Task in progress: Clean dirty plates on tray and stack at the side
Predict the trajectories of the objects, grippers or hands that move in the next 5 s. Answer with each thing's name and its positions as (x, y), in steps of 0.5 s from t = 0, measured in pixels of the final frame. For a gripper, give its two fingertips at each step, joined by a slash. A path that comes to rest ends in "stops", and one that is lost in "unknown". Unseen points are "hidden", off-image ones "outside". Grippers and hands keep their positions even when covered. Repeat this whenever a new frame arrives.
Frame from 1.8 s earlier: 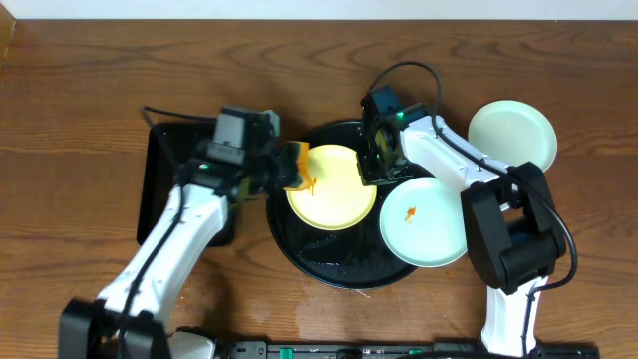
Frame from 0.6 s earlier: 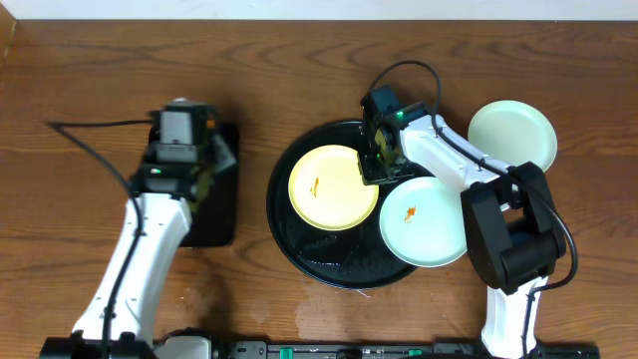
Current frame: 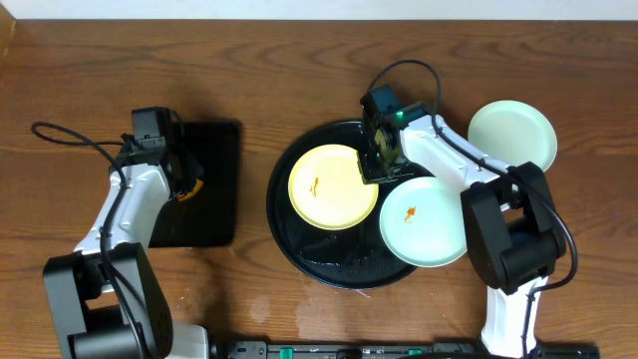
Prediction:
orange sponge: (187, 186) (196, 192) (182, 160) (190, 153) (243, 162) (303, 170) (317, 173) (329, 180) (324, 187) (308, 162) (302, 147)
robot's left gripper: (177, 177)/(179, 176) (189, 185)/(190, 184) (171, 155)/(173, 153) (187, 169)/(189, 167) (233, 157)/(235, 155) (300, 169)/(302, 169) (327, 177)/(329, 176) (324, 179)/(326, 179) (321, 185)/(323, 184) (289, 176)/(291, 175) (309, 151)/(311, 150)

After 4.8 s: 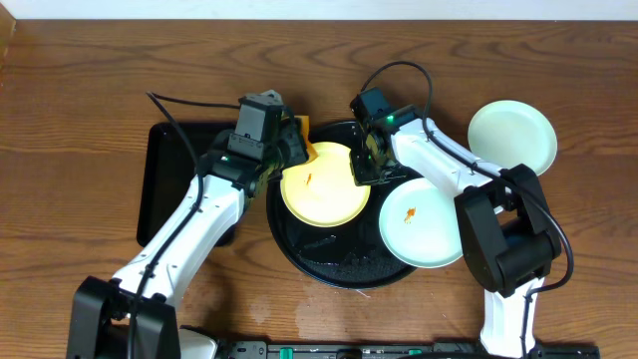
orange sponge: (301, 142) (302, 156) (303, 170) (303, 171) (309, 165) (320, 191) (280, 178) (210, 142) (165, 175) (177, 182) (185, 186)
yellow plate: (325, 184) (325, 185) (326, 185) (326, 185) (325, 185) (326, 185) (326, 184) (330, 176) (341, 141) (363, 125) (376, 117)
robot's left gripper: (297, 142)/(299, 141) (323, 170)/(325, 169) (320, 178)/(322, 177) (289, 158)/(291, 157) (306, 164)/(308, 163) (310, 194)/(312, 193) (275, 173)/(277, 172) (180, 147)/(182, 146) (155, 171)/(156, 169) (173, 179)/(175, 177) (176, 178)/(178, 177)
robot's right gripper: (368, 179)/(368, 179) (368, 179)/(368, 179) (368, 178)/(368, 178) (368, 178)/(368, 178) (368, 178)/(368, 178) (368, 179)/(368, 179) (368, 179)/(368, 179) (374, 168)/(374, 168) (379, 119)/(379, 119) (383, 96)/(383, 96) (387, 96)/(387, 96)

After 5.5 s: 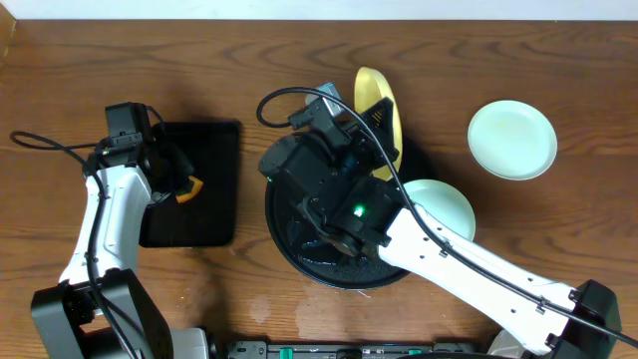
yellow plate: (378, 124) (387, 148) (450, 143) (488, 141) (491, 139) (504, 139) (513, 141) stops
light mint plate: (426, 224) (426, 224) (421, 224) (419, 224) (419, 224) (419, 224) (419, 224) (419, 224) (419, 224) (412, 223) (398, 219)
robot's right gripper: (388, 105)/(388, 105) (434, 119)/(434, 119) (547, 133)/(547, 133) (555, 141)/(564, 147) (538, 151)/(541, 152) (536, 162)/(544, 166) (532, 124)/(564, 144) (457, 206)/(509, 225) (445, 238)/(478, 254) (446, 244)/(464, 254) (445, 242)/(445, 242)

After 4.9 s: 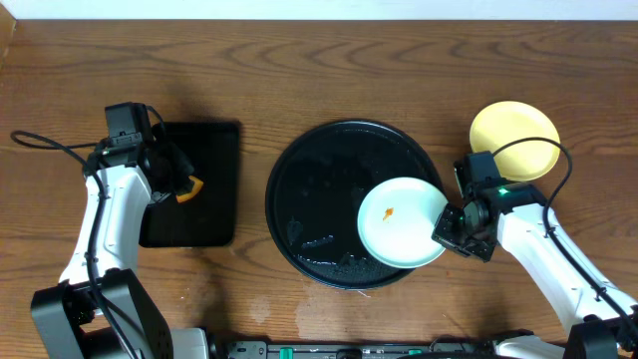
orange sponge: (186, 186) (186, 186) (187, 186) (189, 185) (190, 183) (192, 182) (197, 188) (189, 173) (189, 172) (185, 165) (180, 156)
light mint plate: (405, 222) (373, 207) (360, 199) stops
robot's left gripper: (176, 178)/(178, 176) (176, 178)/(178, 176) (176, 178)/(178, 176) (176, 173)/(178, 171) (182, 177)/(183, 176) (185, 176)/(187, 175) (191, 181)/(193, 180) (185, 175)/(187, 174) (175, 155)/(177, 154) (191, 182)/(193, 181) (172, 155)/(174, 154)
robot's right gripper: (447, 244)/(447, 244) (413, 212)/(413, 212) (400, 208)/(413, 210) (381, 174)/(426, 179) (389, 171)/(435, 176) (390, 171)/(436, 176) (390, 171)/(436, 176) (390, 171)/(436, 176) (389, 167)/(435, 172) stops

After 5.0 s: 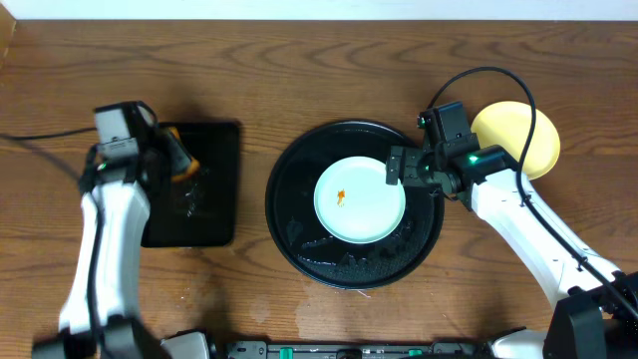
orange sponge: (180, 156) (173, 146) (178, 147) (179, 186) (176, 162) (174, 143) (215, 145) (274, 157) (313, 172) (351, 187) (339, 179)
light mint plate: (360, 199) (360, 199) (360, 199) (360, 199) (360, 199) (360, 199) (356, 200) (350, 200) (349, 198) stops
robot's left gripper: (172, 155)/(174, 154) (173, 161)/(175, 159) (155, 134)/(157, 133) (159, 161)/(161, 160) (180, 182)/(182, 181) (157, 140)/(159, 139) (206, 145)/(209, 144) (285, 161)/(287, 161) (340, 190)/(343, 190) (350, 187)/(352, 187) (341, 189)/(343, 188)
robot's right gripper: (388, 166)/(434, 170) (388, 166)/(434, 170) (388, 166)/(434, 171) (388, 164)/(434, 169) (392, 172)/(428, 176) (381, 198)/(412, 201) (394, 190)/(404, 191) (389, 193)/(389, 193) stops

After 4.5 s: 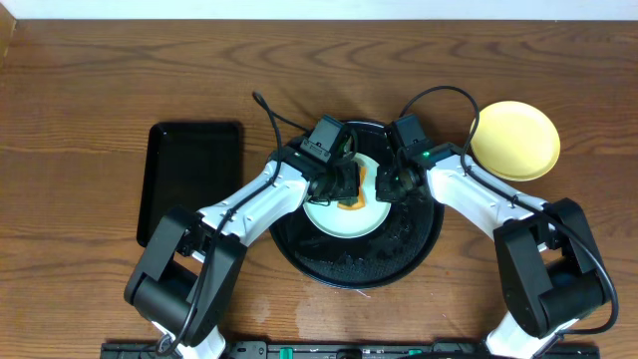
orange sponge: (351, 187) (339, 179) (327, 170) (320, 168) (331, 190) (304, 194) (251, 186) (198, 178) (184, 179) (196, 186) (197, 187)
light mint plate: (347, 195) (346, 195) (345, 194) (345, 193) (345, 193) (348, 184) (353, 170) (358, 155) (372, 137) (391, 117) (404, 117)
robot's left gripper: (350, 187)/(352, 187) (341, 189)/(343, 188) (300, 178)/(303, 177) (317, 165)/(319, 165) (347, 190)/(349, 189) (305, 186)/(307, 186) (248, 154)/(250, 153) (159, 165)/(161, 163) (177, 178)/(179, 177) (187, 180)/(189, 179) (187, 180)/(189, 179)
robot's right gripper: (389, 192)/(389, 192) (389, 192)/(389, 192) (388, 192)/(388, 192) (388, 192)/(388, 192) (388, 192)/(388, 192) (388, 192)/(388, 192) (390, 190)/(390, 190) (403, 151)/(403, 151) (398, 123)/(398, 123) (413, 105)/(413, 105) (414, 107)/(414, 107)

